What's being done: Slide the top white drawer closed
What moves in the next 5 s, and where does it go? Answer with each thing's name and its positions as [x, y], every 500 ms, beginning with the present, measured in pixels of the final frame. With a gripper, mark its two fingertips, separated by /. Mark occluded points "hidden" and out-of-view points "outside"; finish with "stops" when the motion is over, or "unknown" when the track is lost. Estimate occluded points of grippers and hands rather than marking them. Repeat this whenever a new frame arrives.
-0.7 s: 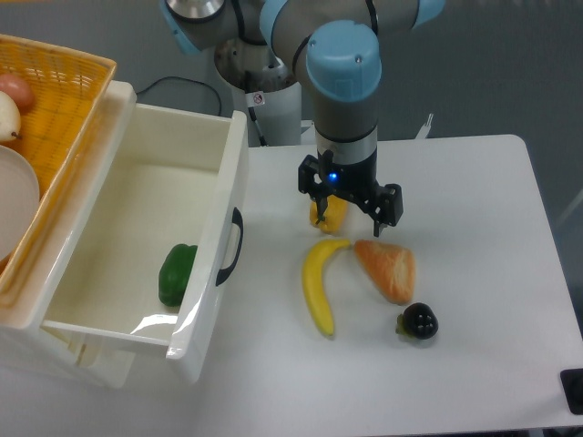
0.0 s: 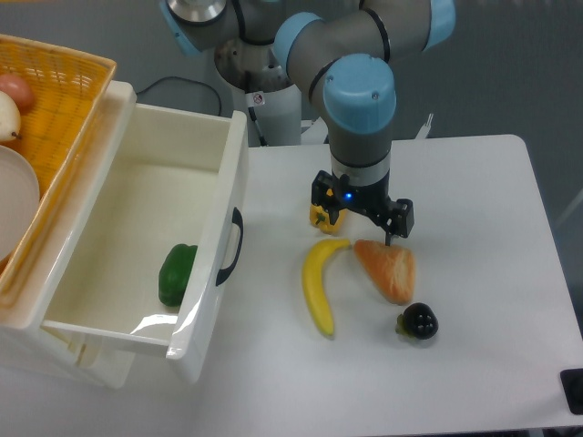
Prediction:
top white drawer: [150, 237] [150, 237] [150, 237] [150, 237] [150, 237] [150, 237] [143, 237] [137, 238] [128, 238] [114, 236] [99, 232]
green bell pepper: [178, 274] [178, 274] [178, 274] [178, 274] [178, 274] [178, 274] [169, 275] [160, 275] [150, 275] [134, 271] [118, 267]
gripper: [387, 240]/[337, 221] [387, 244]/[335, 229] [385, 250]/[332, 248] [337, 276]/[286, 271] [325, 279]/[274, 272] [319, 280]/[268, 272] [309, 280]/[257, 271] [301, 280]/[249, 270] [288, 279]/[236, 268] [272, 278]/[221, 265] [258, 278]/[207, 264]

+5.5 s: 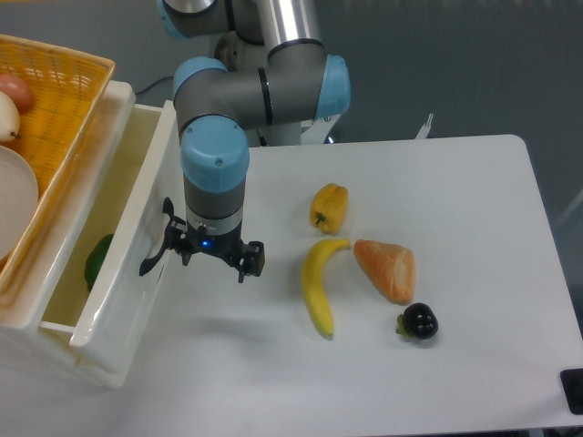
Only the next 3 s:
top white drawer: [86, 229] [73, 226] [65, 224] [58, 223] stops
green bell pepper: [104, 263] [90, 260] [85, 259] hidden hidden hidden hidden
gripper: [238, 277]/[187, 261] [226, 276]/[176, 259] [215, 276]/[165, 257] [208, 275]/[159, 255] [207, 275]/[157, 255] [289, 276]/[237, 262] [362, 259]/[312, 240]

